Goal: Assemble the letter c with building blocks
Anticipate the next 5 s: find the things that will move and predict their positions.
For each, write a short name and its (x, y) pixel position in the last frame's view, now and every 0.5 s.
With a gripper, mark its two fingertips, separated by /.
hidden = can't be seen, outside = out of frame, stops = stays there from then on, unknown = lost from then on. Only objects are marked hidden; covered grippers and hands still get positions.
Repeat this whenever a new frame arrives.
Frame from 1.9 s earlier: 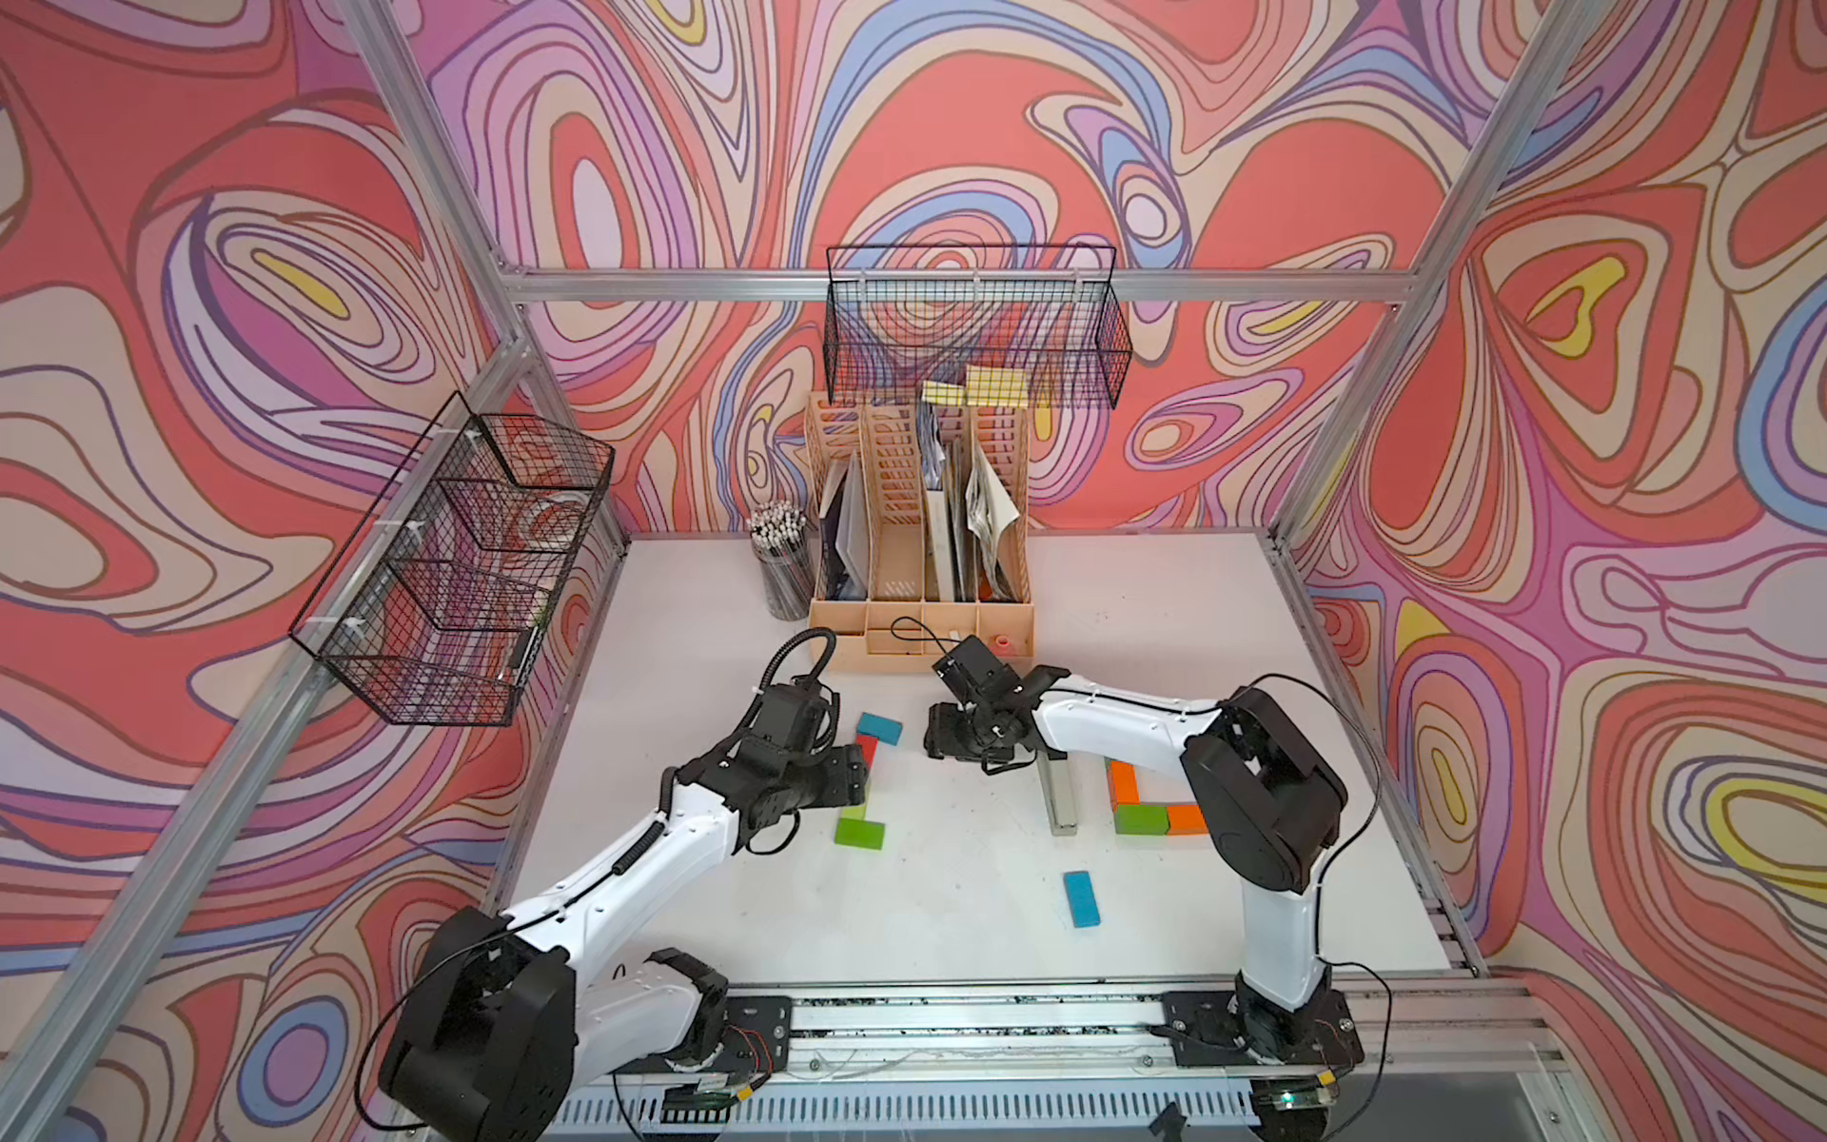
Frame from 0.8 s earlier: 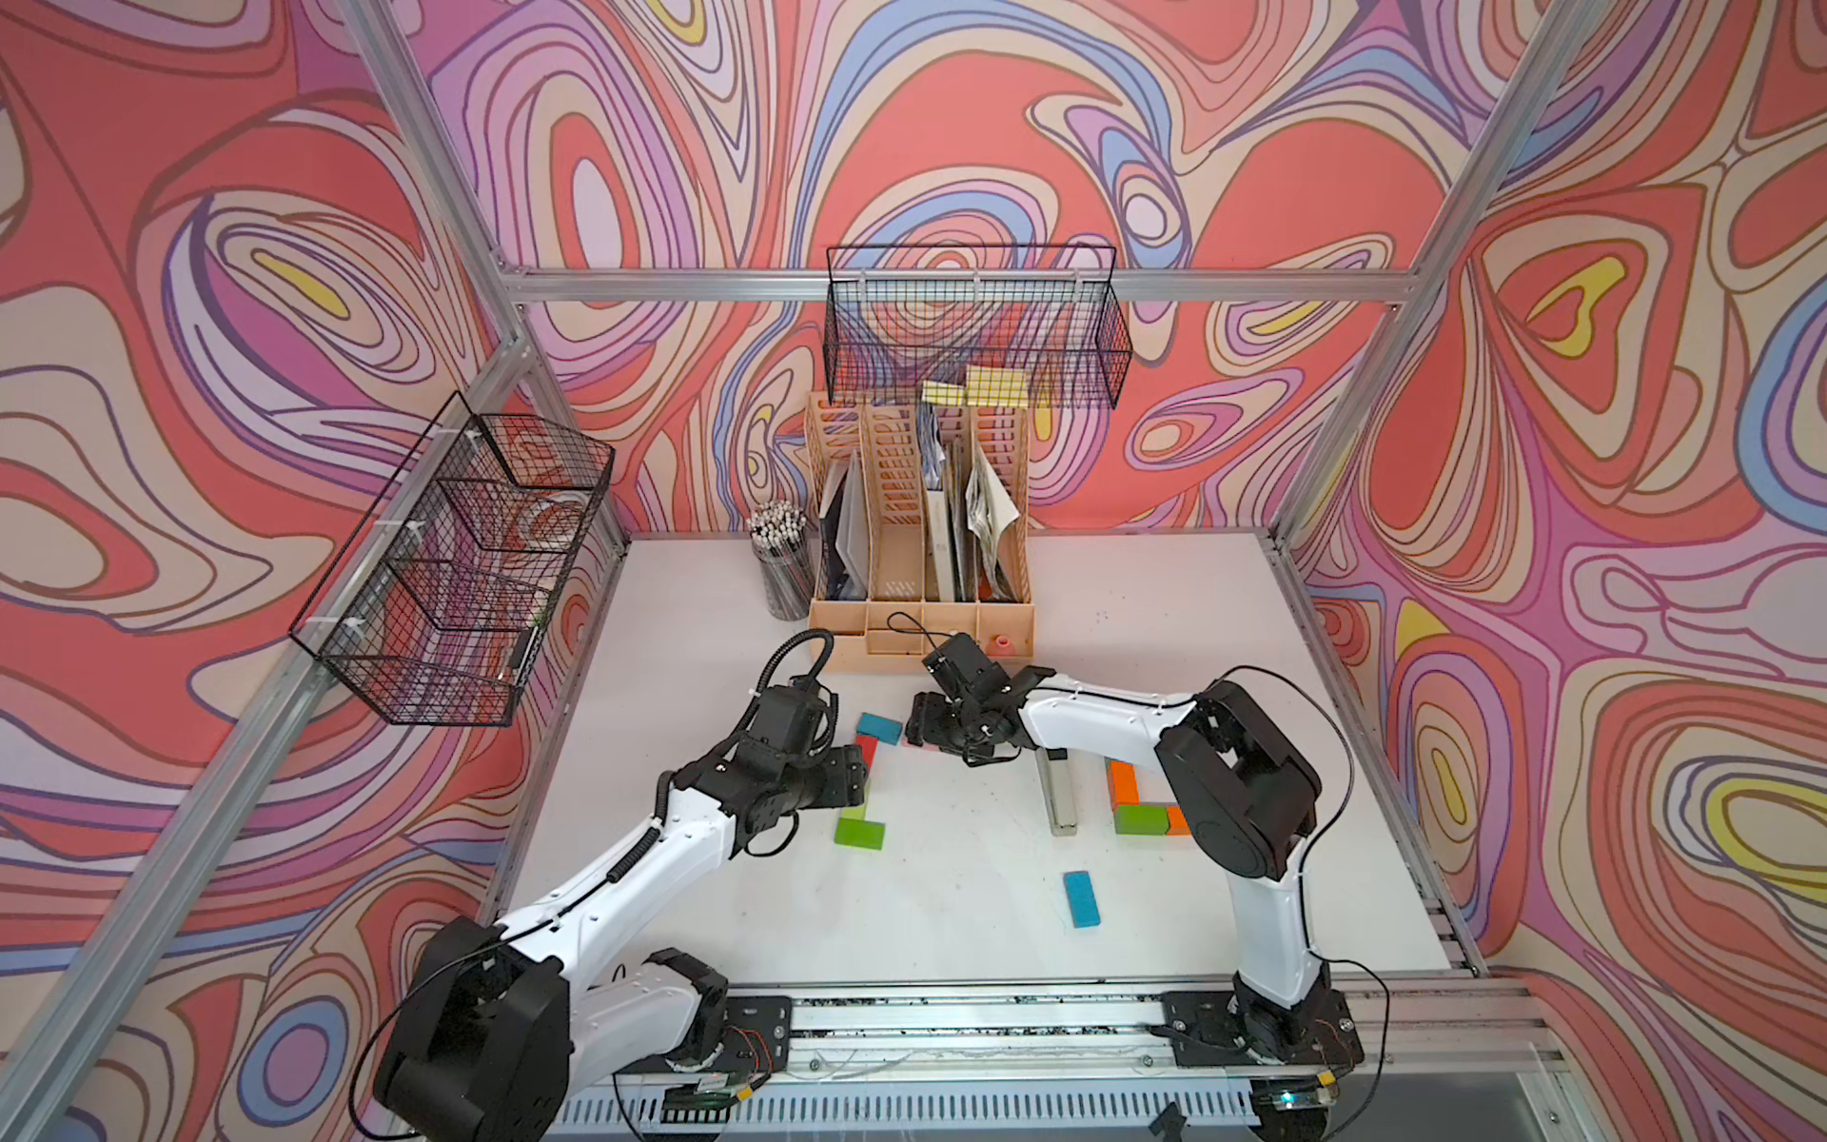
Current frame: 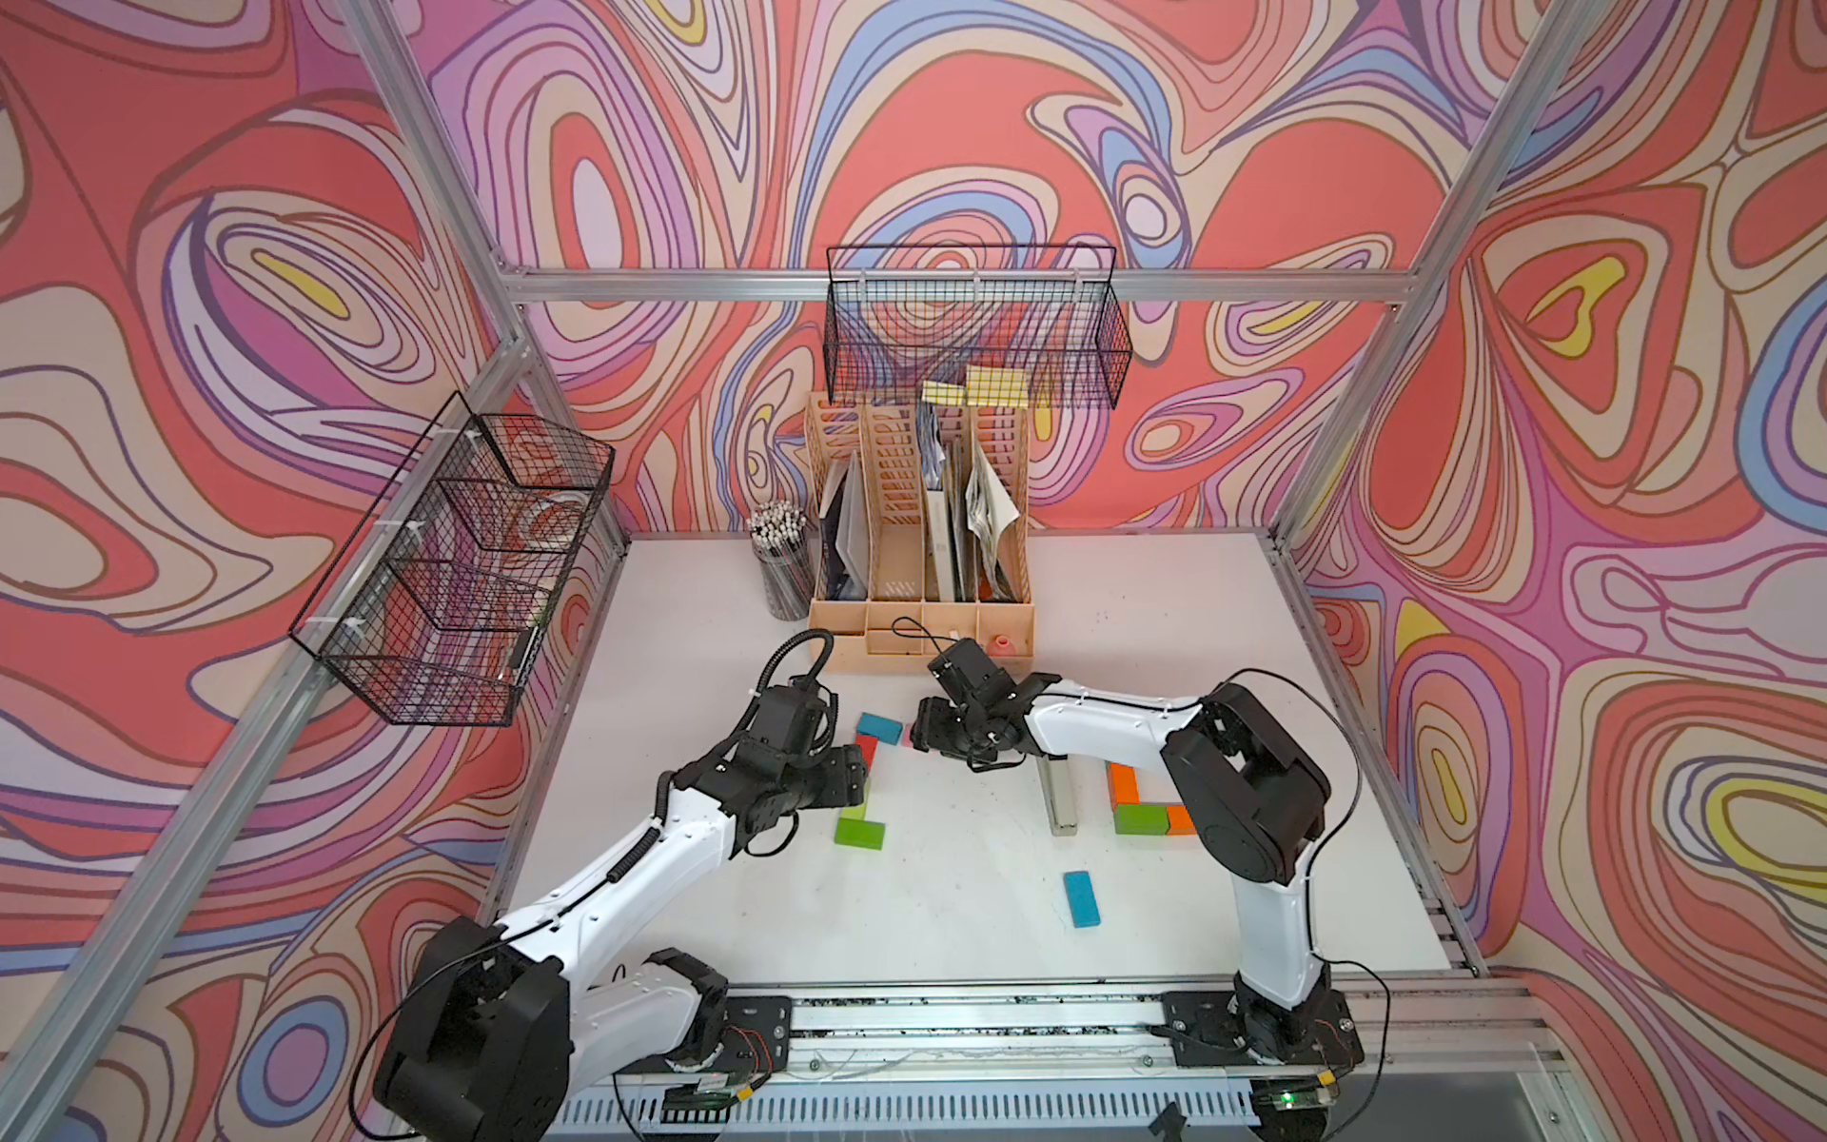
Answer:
blue block: (1082, 896) (1082, 896) (1082, 896) (1082, 896) (1082, 896) (1082, 896) (1082, 896) (1082, 896) (1071, 879) (1045, 834) hidden
robot's right gripper: (912, 734)/(950, 744) (908, 732)/(946, 741) (904, 730)/(941, 740) (906, 730)/(944, 739) (946, 738)/(983, 737) (1035, 814)/(1079, 812) (1069, 894)/(1110, 894) (1064, 900)/(1098, 900) (1072, 906)/(1098, 906) (1045, 850)/(1065, 845) (1004, 832)/(1015, 814)

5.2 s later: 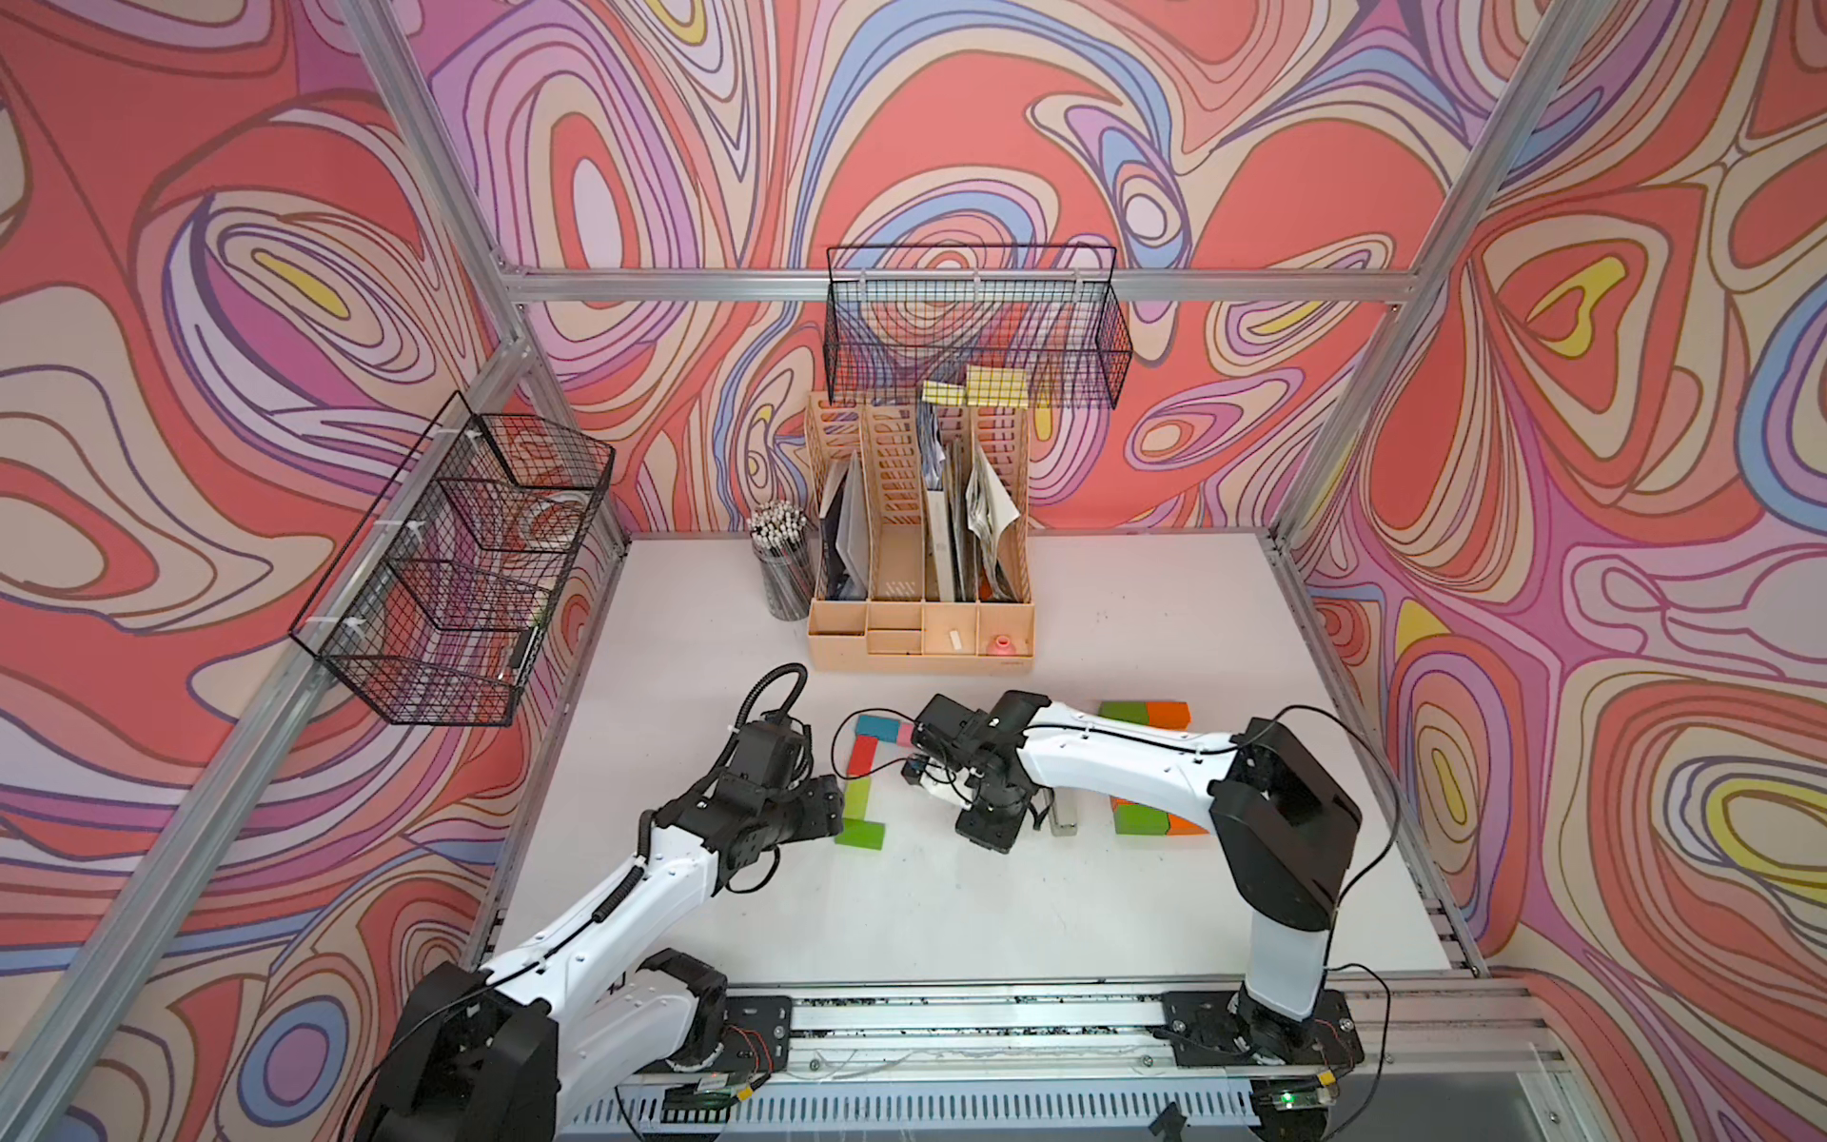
robot's right gripper: (988, 839)/(997, 819) (939, 841)/(942, 821) (927, 848)/(930, 827) (916, 849)/(919, 826) (906, 853)/(911, 824) stops

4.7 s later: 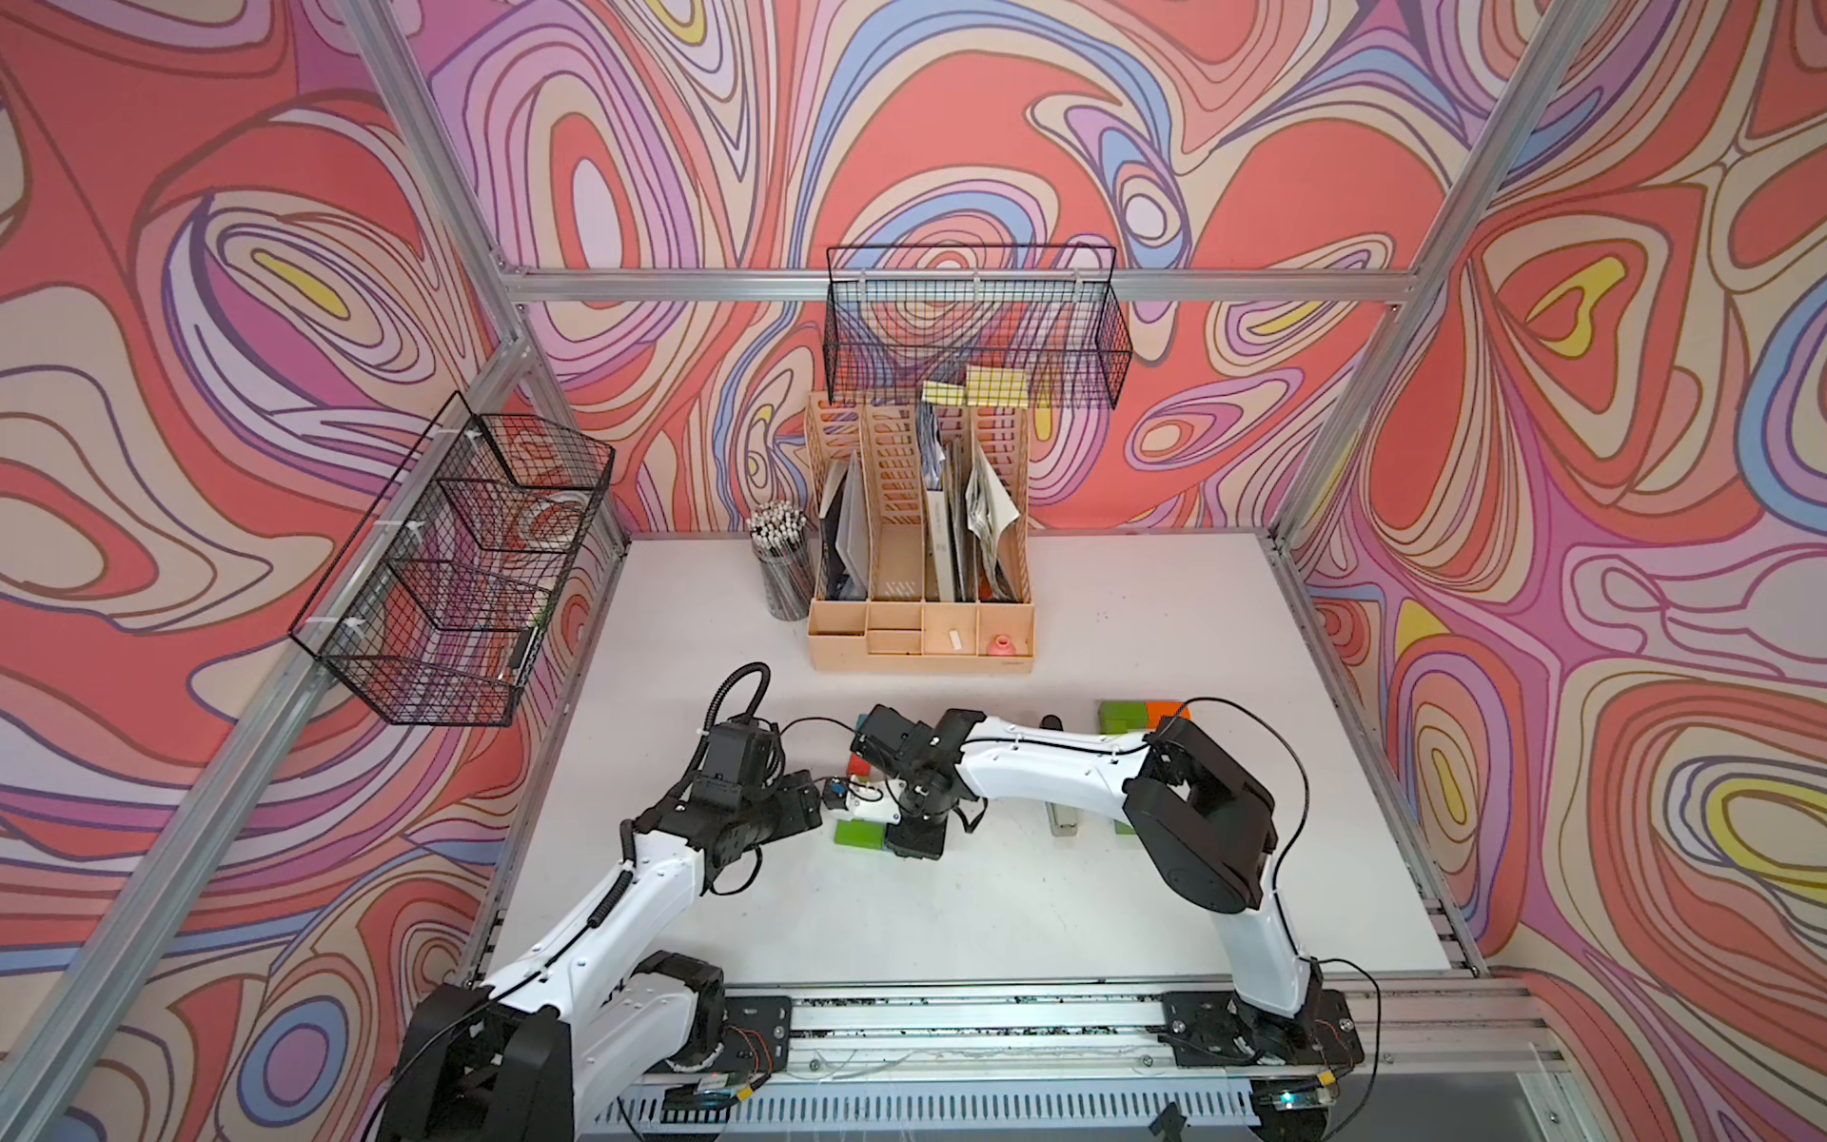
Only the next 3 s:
robot's left gripper: (769, 809)/(818, 793) (769, 810)/(817, 794) (767, 796)/(815, 781) (715, 706)/(785, 693) (672, 730)/(736, 716) (690, 706)/(757, 697) (702, 692)/(769, 688)
robot's right gripper: (901, 854)/(905, 831) (896, 855)/(902, 822) (912, 809)/(928, 766) (1014, 658)/(1078, 631) (1145, 664)/(1216, 667) (1161, 659)/(1229, 668) (1163, 657)/(1231, 668)

